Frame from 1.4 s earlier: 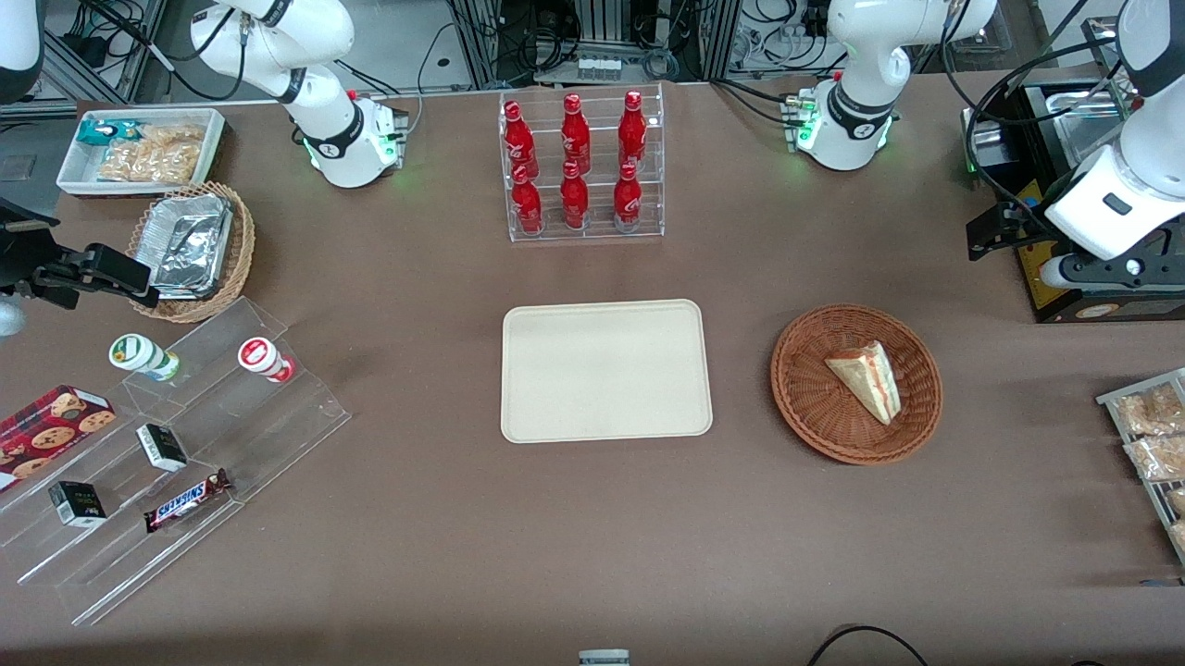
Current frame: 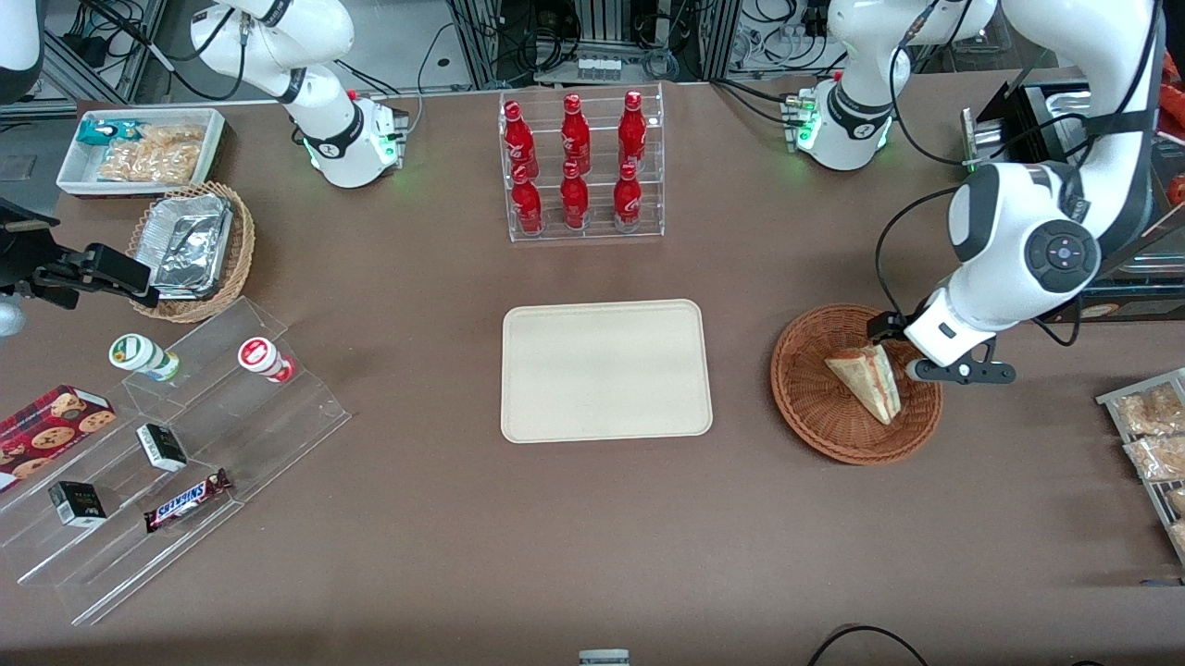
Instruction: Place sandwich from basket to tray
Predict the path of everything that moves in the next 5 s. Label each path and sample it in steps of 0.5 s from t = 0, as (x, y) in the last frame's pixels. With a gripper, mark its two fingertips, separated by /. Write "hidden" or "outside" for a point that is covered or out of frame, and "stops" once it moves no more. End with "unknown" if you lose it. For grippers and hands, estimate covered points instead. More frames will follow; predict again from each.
triangular sandwich: (866, 379) (866, 379) (866, 379) (847, 381) (800, 386) (752, 390) (675, 383) (612, 377) (607, 376) stops
right gripper: (913, 372)/(968, 372) (901, 381)/(943, 364) (887, 389)/(919, 361) (852, 392)/(884, 368) (794, 390)/(828, 378) (736, 389)/(771, 388) (659, 383)/(691, 383) (597, 379)/(628, 379) (594, 379)/(629, 379) (591, 379)/(631, 379) (631, 389)/(678, 382)

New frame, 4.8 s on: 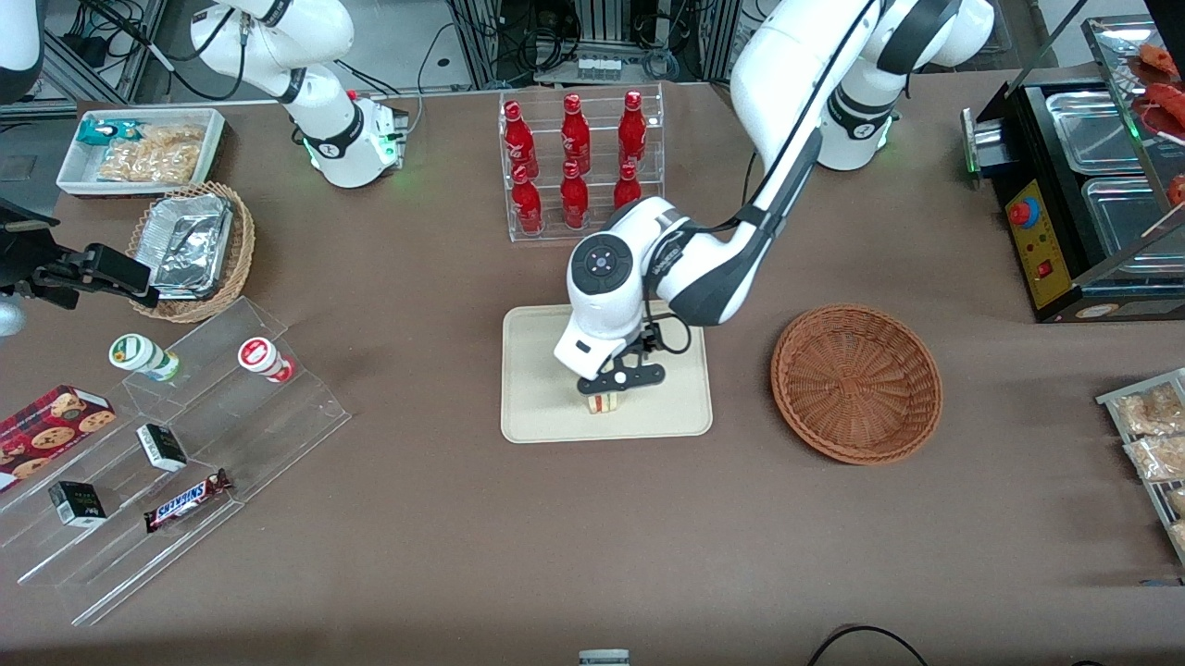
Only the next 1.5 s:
right gripper: (589, 379)/(631, 379) (694, 398)/(743, 387) (826, 394)/(879, 384) (898, 359)/(954, 352)

